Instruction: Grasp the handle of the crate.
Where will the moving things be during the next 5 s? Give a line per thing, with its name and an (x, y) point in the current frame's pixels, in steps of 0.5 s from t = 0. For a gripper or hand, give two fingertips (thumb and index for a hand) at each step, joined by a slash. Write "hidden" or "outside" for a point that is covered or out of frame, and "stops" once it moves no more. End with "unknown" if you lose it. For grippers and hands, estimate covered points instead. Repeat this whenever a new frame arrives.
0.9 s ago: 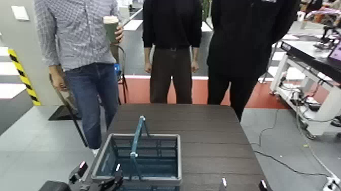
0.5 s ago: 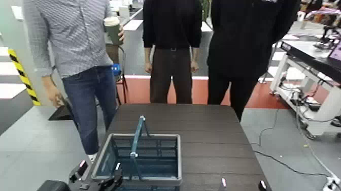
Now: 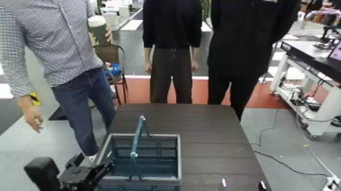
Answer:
blue plastic crate with handle: (139, 162) (139, 162) (139, 162) (139, 162) (139, 162) (139, 162) (139, 162) (142, 161) (144, 161) (145, 163) (152, 166)
green cup with white lid: (99, 30) (108, 30) (115, 29) (123, 28) (126, 27) (120, 28) (112, 30) (111, 30) (120, 29) (128, 28) (127, 28)
hand of person in checked shirt on the left: (42, 122)/(39, 132) (54, 111)/(55, 118) (64, 101)/(64, 107) (74, 91)/(72, 97) (79, 87)/(77, 92) (74, 94)/(73, 99) (65, 105)/(64, 111) (64, 108)/(64, 115) (72, 99)/(72, 106) (80, 92)/(79, 98) (81, 92)/(79, 98)
hand of person in checked shirt on the right: (91, 31)/(106, 28) (100, 30)/(114, 28) (108, 28)/(121, 27) (116, 27)/(127, 26) (119, 26)/(130, 25) (114, 26)/(125, 25) (105, 29)/(118, 27) (104, 29)/(117, 28) (113, 28)/(126, 26) (121, 27)/(133, 25) (121, 27)/(133, 25)
robot's left gripper: (83, 157)/(112, 156) (97, 145)/(116, 140) (108, 140)/(118, 132) (119, 141)/(126, 128) (127, 143)/(133, 130) (134, 142)/(139, 129) (143, 140)/(146, 133) (146, 136)/(146, 136) (148, 136)/(149, 135) (152, 140)/(152, 140) (161, 148)/(162, 148)
robot's right gripper: (224, 186)/(261, 187) (223, 186)/(260, 187) (221, 185)/(258, 185) (219, 184)/(256, 183) (217, 183)/(254, 182) (216, 183)/(253, 182) (216, 182)/(252, 181) (216, 182)/(252, 181) (218, 182)/(254, 182) (222, 182)/(259, 183) (223, 181)/(261, 183)

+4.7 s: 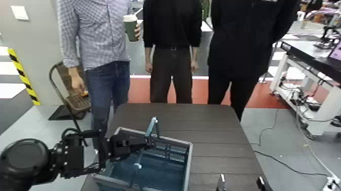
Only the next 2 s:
blue plastic crate with handle: (145, 164) (157, 167) (168, 171) stops
green cup with white lid: (131, 28) (125, 28) (119, 29) stops
hand of person in checked shirt on the left: (84, 89)/(82, 94) (79, 95)/(78, 101) (74, 101)/(74, 108) (71, 106)/(71, 113) (72, 104)/(72, 111)
hand of person in checked shirt on the right: (125, 27)/(136, 25) (118, 28)/(131, 25) (112, 29)/(125, 26) stops
robot's left gripper: (154, 143)/(154, 142) (165, 153)/(166, 153) (173, 159)/(173, 158) (176, 155)/(176, 154) (175, 156)/(176, 156)

